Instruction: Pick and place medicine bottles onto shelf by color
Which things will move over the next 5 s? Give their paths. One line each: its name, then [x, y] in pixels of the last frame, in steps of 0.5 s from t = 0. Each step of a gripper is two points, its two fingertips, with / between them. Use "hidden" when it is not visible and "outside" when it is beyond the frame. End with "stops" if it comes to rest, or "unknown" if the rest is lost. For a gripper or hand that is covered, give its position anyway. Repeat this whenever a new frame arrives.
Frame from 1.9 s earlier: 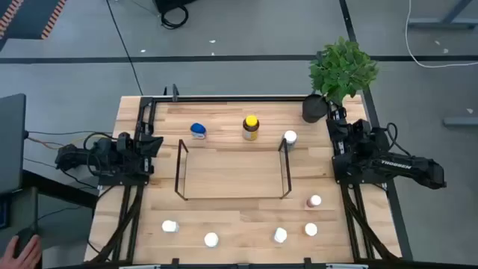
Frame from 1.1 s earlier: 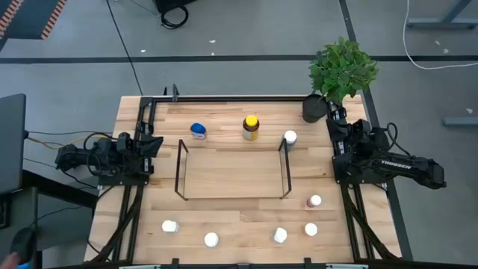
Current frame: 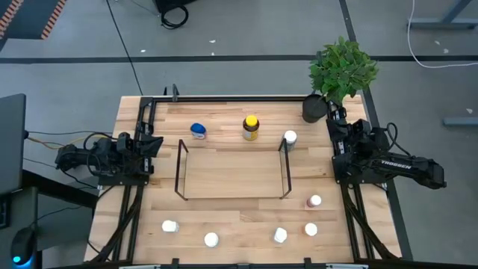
robot's left gripper: [163, 138]/[163, 140] [163, 138]/[163, 140] [163, 137]/[163, 139] [163, 137]/[163, 139] [155, 127]/[154, 129] [159, 117]/[159, 119] [141, 100]/[141, 101] [135, 96]/[135, 98] [149, 100]/[148, 105] [154, 104]/[154, 109] [157, 106]/[157, 113]
robot's right gripper: [326, 120]/[326, 119] [326, 120]/[326, 119] [326, 120]/[326, 119] [326, 120]/[326, 119] [327, 119]/[327, 118] [299, 115]/[299, 114] [279, 110]/[279, 110] [266, 87]/[266, 87] [284, 130]/[287, 123] [297, 142]/[297, 128] [291, 144]/[291, 130]

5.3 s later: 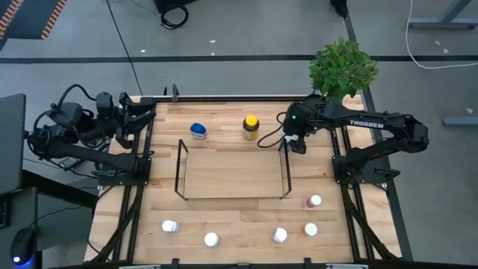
white-capped grey bottle: [290, 140] [289, 140] [289, 139] [286, 132] [276, 129] [265, 146] [263, 156] stops
robot's left gripper: [157, 105]/[158, 114] [160, 106]/[161, 116] [161, 107]/[162, 116] [161, 107]/[162, 116] [161, 107]/[162, 115] [165, 110]/[166, 118] stops
robot's right gripper: [287, 143]/[290, 128] [289, 144]/[292, 130] [288, 142]/[290, 130] [289, 128]/[293, 118] [275, 124]/[280, 113] [262, 149]/[266, 138] [262, 158]/[267, 147] [261, 161]/[266, 149] [260, 160]/[268, 147] [257, 151]/[266, 138] [252, 142]/[262, 130]

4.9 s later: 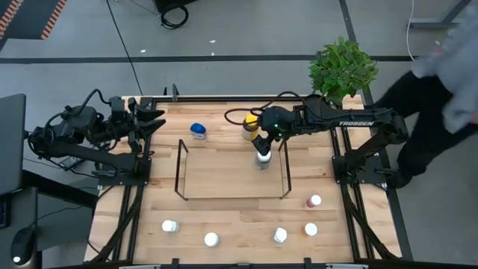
yellow-capped brown bottle: [251, 129] [251, 129] [251, 129] [251, 129] [251, 128] [250, 128] [242, 137] [238, 140] stops
robot's right gripper: [252, 142]/[262, 130] [252, 129]/[263, 119] [249, 127]/[260, 118] [249, 124]/[259, 114] [247, 125]/[257, 115] [248, 125]/[255, 118] [242, 128]/[245, 122] [238, 133]/[243, 122] [237, 141]/[244, 127] stops

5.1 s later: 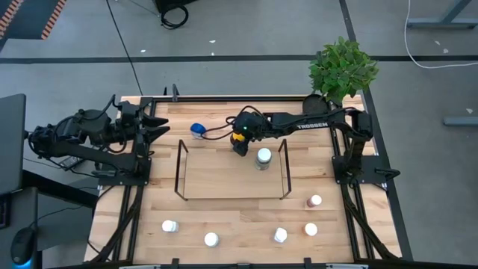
yellow-capped brown bottle: [238, 140] [238, 140] [232, 134] [242, 170] [250, 174] [258, 178] [267, 182] hidden hidden hidden hidden
robot's left gripper: [170, 121]/[172, 128] [170, 121]/[172, 128] [170, 121]/[172, 128] [171, 123]/[172, 130] [171, 123]/[172, 131] [171, 127]/[172, 136] [172, 129]/[172, 137] [185, 143]/[185, 152] [187, 123]/[191, 135] [191, 118]/[190, 130] [200, 113]/[199, 124]
robot's right gripper: [233, 142]/[241, 129] [235, 139]/[240, 131] [228, 136]/[234, 127] [239, 171]/[246, 161] [257, 179]/[267, 173] [260, 179]/[271, 172] [258, 178]/[273, 169] [246, 170]/[260, 160] [242, 172]/[255, 160] [243, 171]/[255, 157] [242, 165]/[256, 153]

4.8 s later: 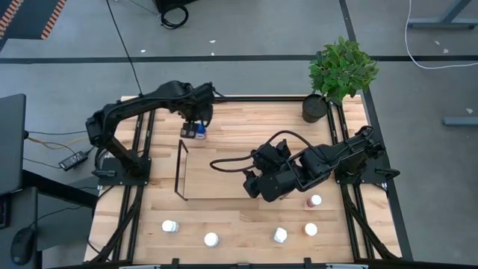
blue-capped jar: [198, 131] [198, 131] [198, 131] [198, 131] [198, 131] [198, 131] [198, 131] [198, 131] [207, 128] [228, 143] [236, 154]
robot's left gripper: [198, 114]/[197, 126] [195, 112]/[195, 123] [197, 117]/[196, 128] [196, 117]/[194, 128] [197, 119]/[196, 130] [200, 124]/[198, 134] [200, 126]/[198, 135] [200, 127]/[199, 134] [205, 125]/[205, 133] [229, 135]/[229, 144] [235, 148]/[234, 158]
robot's right gripper: [243, 170]/[256, 157] [241, 161]/[255, 149] [241, 160]/[255, 149] [241, 161]/[255, 149] [241, 161]/[255, 149] [241, 161]/[255, 149] [242, 160]/[256, 149] [242, 160]/[256, 148] [256, 156]/[270, 144] [271, 146]/[285, 133] [282, 135]/[294, 124]

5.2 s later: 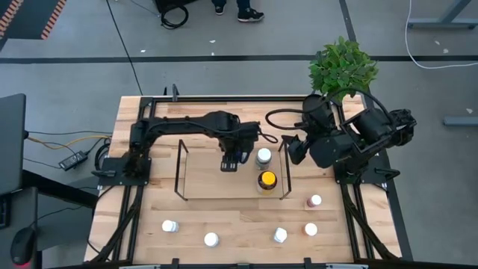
robot's left gripper: [235, 151]/[234, 160] [237, 154]/[236, 164] [240, 152]/[239, 163] [239, 149]/[238, 160] [227, 177]/[225, 187] [211, 208]/[207, 217] [204, 230]/[200, 244] [210, 231]/[207, 251] [212, 226]/[210, 248] [213, 228]/[210, 250] [212, 231]/[212, 248]
robot's right gripper: [282, 137]/[294, 126] [282, 139]/[294, 128] [282, 138]/[294, 128] [282, 139]/[294, 128] [283, 158]/[294, 145] [277, 206]/[286, 196] [284, 228]/[292, 217] [286, 231]/[293, 219] [286, 230]/[292, 215] [286, 226]/[291, 211] [285, 221]/[291, 206]

